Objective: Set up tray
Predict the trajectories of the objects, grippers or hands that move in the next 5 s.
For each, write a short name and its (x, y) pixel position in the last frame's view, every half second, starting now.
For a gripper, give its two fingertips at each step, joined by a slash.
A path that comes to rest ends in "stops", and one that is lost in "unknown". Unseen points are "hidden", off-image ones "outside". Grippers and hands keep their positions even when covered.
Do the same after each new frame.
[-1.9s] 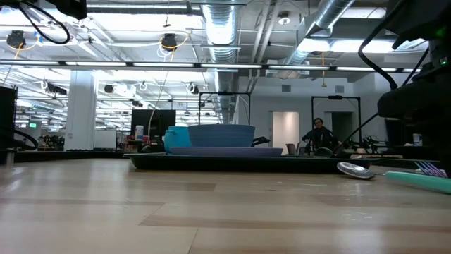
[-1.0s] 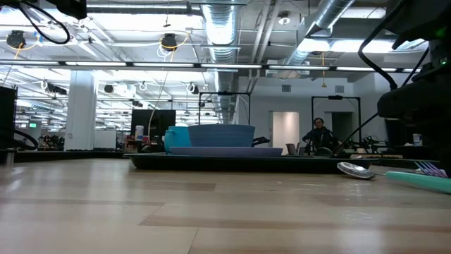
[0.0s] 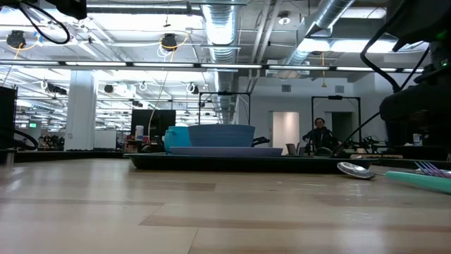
metal fork: (438, 171) (436, 171) (434, 171) (416, 142) (394, 104) (341, 108) (316, 135) (304, 148) (305, 152) (306, 156) hidden
robot's right gripper: outside outside outside outside (407, 94)/(407, 94) (330, 110)/(331, 110) (303, 133)/(303, 133) (304, 150)/(304, 150) (303, 150)/(303, 150) (305, 161)/(305, 161) (303, 162)/(308, 161)

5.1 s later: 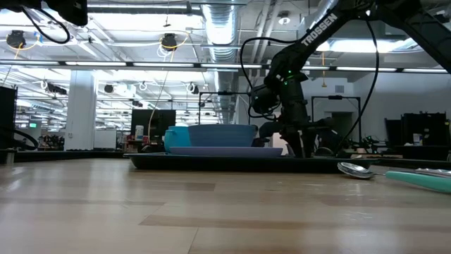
robot's right gripper: (302, 162)/(308, 161) (298, 142)/(303, 142) (321, 85)/(327, 85) (388, 94)/(396, 93) (449, 109)/outside outside (425, 113)/(435, 118) (371, 120)/(379, 124) (354, 128)/(361, 132) (345, 111)/(352, 112) (344, 127)/(356, 128)

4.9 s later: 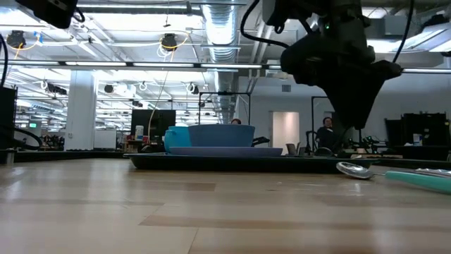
spoon with green handle: (399, 177) (399, 177) (399, 177) (399, 177) (399, 177) (398, 177) (394, 174) (383, 160) (359, 118) (328, 127) (303, 141)
robot's right gripper: (349, 128)/(359, 129) (362, 137)/(377, 136) (363, 160)/(378, 159) (368, 177)/(386, 177) (382, 193)/(399, 191) (386, 193)/(395, 192) (382, 189)/(385, 188) (364, 171)/(367, 171) (328, 123)/(330, 124) (305, 126)/(307, 126) (293, 144)/(294, 144)

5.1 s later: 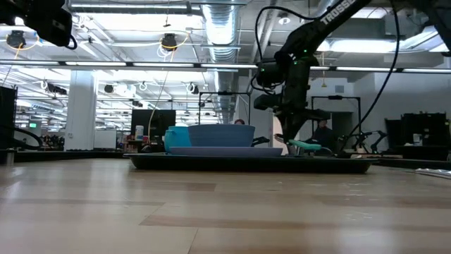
spoon with green handle: (299, 144) (298, 150) (296, 155) hidden hidden hidden hidden hidden hidden hidden hidden
robot's right gripper: (288, 144)/(289, 144) (286, 156)/(287, 156) (287, 158)/(289, 158) (286, 158)/(290, 158) (292, 155)/(296, 155) (337, 100)/(341, 99) (391, 125)/(397, 124) (419, 149)/(426, 148) (419, 156)/(429, 155) (407, 164)/(424, 163) (420, 179)/(438, 179)

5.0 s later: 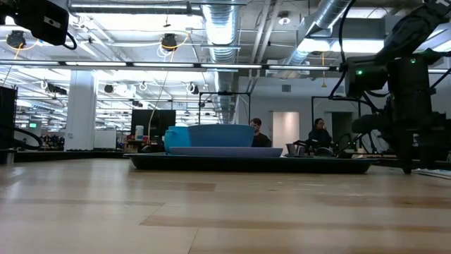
silver knife: (431, 172) (424, 172) (417, 164) (399, 145) (361, 130) (338, 134) (332, 147) (327, 157) stops
robot's right gripper: (420, 179)/(438, 179) (422, 179)/(425, 179) (403, 167)/(405, 167) (396, 149)/(397, 149) (345, 125)/(345, 125) (320, 135)/(320, 136) (324, 158)/(325, 158) (321, 160)/(323, 160) (319, 160)/(324, 160) (318, 160)/(324, 160) (314, 147)/(320, 149)

